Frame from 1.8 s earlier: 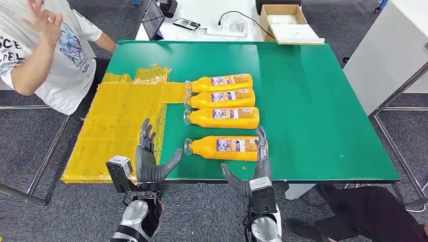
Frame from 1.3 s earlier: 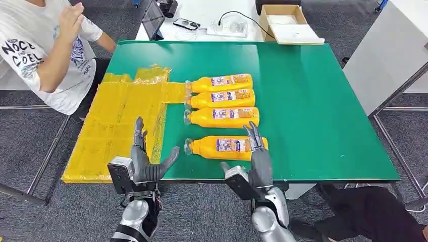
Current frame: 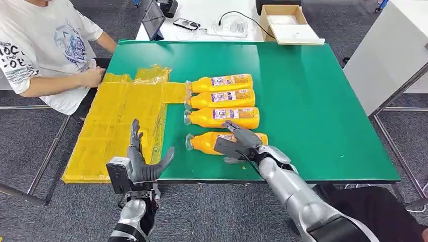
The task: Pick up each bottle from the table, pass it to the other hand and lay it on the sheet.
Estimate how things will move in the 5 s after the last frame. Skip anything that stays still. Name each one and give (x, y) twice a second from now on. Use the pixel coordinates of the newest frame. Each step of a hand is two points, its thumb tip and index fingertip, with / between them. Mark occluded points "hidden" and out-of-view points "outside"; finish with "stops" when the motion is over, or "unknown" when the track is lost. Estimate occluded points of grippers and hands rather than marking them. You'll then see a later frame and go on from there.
orange detergent bottle: (228, 144) (228, 144) (229, 143) (229, 143) (226, 138) (222, 114) (247, 97) (237, 108) (203, 125) (174, 140) (166, 146)
left robot hand: (173, 148)/(136, 120) (173, 149)/(137, 122) (173, 150)/(138, 123) (173, 151)/(139, 124) (174, 152)/(140, 125) (174, 152)/(140, 125) (182, 150)/(150, 120) (190, 150)/(162, 114) (198, 154)/(172, 119) (196, 154)/(175, 119) (190, 152)/(172, 118)
right robot hand: (225, 160)/(223, 124) (231, 159)/(228, 124) (234, 158)/(231, 125) (235, 157)/(230, 128) (233, 152)/(230, 126) (230, 133)/(237, 107) (248, 119)/(268, 92) (238, 130)/(255, 104) (215, 151)/(223, 118) (193, 167)/(195, 130) (183, 171)/(186, 136)

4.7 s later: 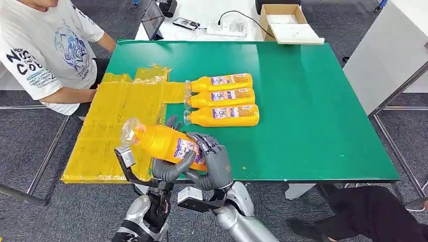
orange detergent bottle: (167, 146) (165, 146) (162, 147) (163, 144) (145, 135) (127, 126) (121, 128) (123, 138) (129, 136) stops
orange detergent bottle: (223, 116) (223, 116) (223, 116) (223, 116) (223, 116) (223, 116) (223, 116) (223, 116) (233, 130) (234, 138) (234, 145)
left robot hand: (193, 153)/(175, 117) (187, 152)/(171, 118) (184, 150)/(176, 127) (187, 146)/(171, 128) (166, 140)/(154, 119) (145, 133)/(136, 109) (140, 135)/(131, 111) (146, 142)/(134, 120) (154, 142)/(140, 117) (154, 139)/(131, 113) (154, 135)/(122, 108)
right robot hand: (186, 170)/(188, 134) (181, 172)/(184, 136) (176, 173)/(181, 136) (171, 180)/(182, 134) (188, 169)/(198, 122) (205, 159)/(215, 109) (209, 156)/(217, 106) (204, 158)/(209, 108) (205, 156)/(209, 108) (213, 156)/(219, 113) (222, 156)/(229, 117)
human hand on the left: outside outside outside outside outside outside outside (179, 90)/(189, 102) (207, 132)/(213, 141) (166, 118)/(173, 126) (125, 103)/(134, 110)
human hand on the right: outside outside (425, 201)/(419, 201) (420, 209)/(406, 211) (390, 199)/(374, 198) (360, 189)/(343, 186) (354, 187)/(332, 183) (363, 191)/(334, 187) (385, 191)/(352, 182) (401, 195)/(376, 188) (417, 200)/(400, 194)

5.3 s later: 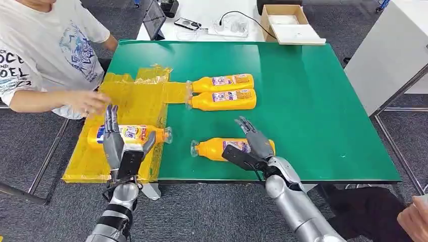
orange detergent bottle: (128, 136) (122, 87) (125, 73) stops
orange detergent bottle: (235, 149) (235, 149) (234, 145) (238, 131) (243, 115) (248, 99) (229, 107) (204, 121) (179, 136) (171, 142) (164, 139)
left robot hand: (154, 132)/(116, 106) (162, 138)/(130, 108) (166, 140)/(136, 109) (172, 140)/(143, 110) (179, 141)/(151, 110) (187, 141)/(159, 110) (191, 144)/(168, 111) (196, 147)/(177, 113) (200, 150)/(186, 114) (192, 148)/(184, 121) (179, 143)/(176, 120)
right robot hand: (227, 156)/(235, 120) (242, 165)/(246, 126) (248, 162)/(251, 126) (251, 153)/(260, 120) (253, 143)/(270, 112) (256, 133)/(280, 105) (240, 141)/(261, 112) (219, 153)/(235, 122) (199, 166)/(210, 133) (192, 172)/(200, 138) (192, 171)/(200, 137)
human hand on the left: (100, 94)/(110, 101) (98, 76)/(101, 86) (103, 63)/(112, 67) outside outside outside outside outside outside outside outside
human hand on the right: (426, 203)/(414, 198) (421, 206)/(406, 198) (423, 206)/(399, 198) outside outside outside outside outside outside outside outside

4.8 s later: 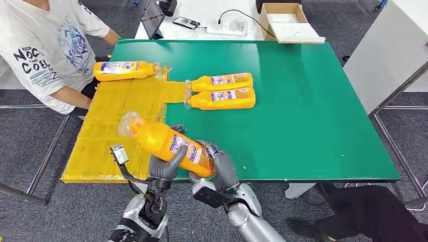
orange detergent bottle: (169, 145) (156, 131) (143, 117) (130, 116) (122, 131) (122, 138) stops
orange detergent bottle: (222, 100) (222, 100) (222, 100) (222, 100) (222, 100) (225, 104) (232, 125) (237, 148) stops
left robot hand: (185, 146)/(182, 126) (169, 138)/(167, 112) (152, 129)/(152, 99) (140, 129)/(137, 99) (137, 140)/(129, 115) (138, 147)/(130, 124) (142, 146)/(132, 122) (144, 138)/(133, 116) (140, 125)/(130, 107) (139, 121)/(125, 103) (141, 127)/(117, 104)
right robot hand: (189, 174)/(197, 141) (197, 166)/(205, 130) (205, 159)/(213, 119) (216, 152)/(223, 110) (222, 149)/(227, 108) (219, 152)/(222, 111) (217, 153)/(220, 112) (216, 152)/(219, 114) (213, 149)/(221, 115) (218, 151)/(227, 118) (233, 159)/(238, 124)
human hand on the left: outside outside outside outside outside (142, 65)/(149, 70) (210, 120)/(218, 129) (182, 118)/(192, 130) (114, 68)/(123, 77) (84, 55)/(92, 62) (98, 84)/(106, 93)
human hand on the right: outside outside outside (356, 193)/(336, 187) (342, 198)/(322, 195) (350, 197)/(325, 194) (367, 195)/(337, 190) (378, 194)/(349, 189) (391, 194)/(364, 188) (399, 194)/(375, 187) (404, 195)/(379, 188)

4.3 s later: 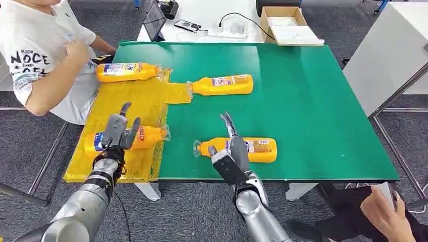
orange detergent bottle: (125, 140) (125, 139) (125, 139) (125, 122) (126, 98) (126, 83) stops
orange detergent bottle: (237, 149) (237, 149) (238, 148) (233, 143) (225, 136) (225, 119) (243, 110) (236, 115) (211, 117) (180, 126) (172, 133)
left robot hand: (138, 118)/(129, 103) (140, 124)/(121, 104) (142, 130)/(112, 105) (150, 133)/(118, 106) (159, 136)/(129, 107) (171, 137)/(142, 107) (180, 131)/(154, 102) (182, 131)/(158, 99) (197, 140)/(182, 101) (202, 145)/(190, 105) (196, 144)/(187, 112)
right robot hand: (211, 147)/(221, 115) (226, 155)/(233, 121) (240, 164)/(244, 127) (240, 160)/(243, 127) (234, 153)/(239, 126) (235, 143)/(242, 114) (247, 136)/(265, 109) (242, 140)/(258, 112) (221, 146)/(234, 114) (196, 159)/(203, 121) (186, 163)/(193, 128)
human hand on the left: (78, 41)/(86, 48) (91, 70)/(100, 79) (105, 99)/(114, 109) (103, 100)/(110, 111) (95, 90)/(98, 102) (92, 98)/(94, 103) outside outside outside outside outside
human hand on the right: (397, 194)/(372, 187) (402, 194)/(377, 187) (406, 195)/(382, 188) (413, 196)/(388, 188) (421, 198)/(395, 188) (427, 204)/(407, 191) outside outside (427, 174)/(421, 177) (427, 192)/(423, 196) (427, 192)/(420, 196)

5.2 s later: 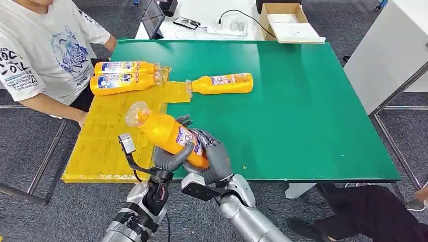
orange detergent bottle: (169, 135) (174, 131) (165, 117) (143, 110) (133, 130) (128, 137) (135, 136) stops
orange detergent bottle: (221, 84) (221, 84) (230, 90) (240, 117) (235, 146) stops
left robot hand: (193, 143)/(188, 116) (197, 140)/(185, 117) (185, 127)/(165, 106) (155, 119)/(139, 98) (143, 138)/(139, 115) (142, 145)/(137, 124) (155, 144)/(145, 116) (157, 132)/(150, 111) (136, 123)/(109, 104) (133, 125)/(101, 101) (136, 128)/(104, 99)
right robot hand: (185, 164)/(191, 130) (180, 165)/(193, 124) (182, 161)/(198, 116) (198, 152)/(209, 106) (213, 148)/(219, 102) (214, 148)/(219, 102) (215, 147)/(217, 103) (214, 144)/(217, 105) (208, 147)/(215, 116) (221, 154)/(225, 121) (235, 159)/(235, 124)
human hand on the left: outside outside (197, 67)/(196, 79) (223, 109)/(219, 122) (194, 101)/(199, 109) (107, 30)/(116, 38) (67, 38)/(78, 38) (78, 56)/(89, 62) outside outside outside
human hand on the right: (426, 189)/(417, 194) (420, 195)/(408, 193) (401, 197)/(382, 191) (367, 196)/(344, 190) (350, 196)/(330, 193) (357, 194)/(331, 191) (377, 194)/(345, 191) (384, 191)/(359, 187) (404, 196)/(381, 187) (410, 197)/(387, 188) (411, 196)/(387, 189)

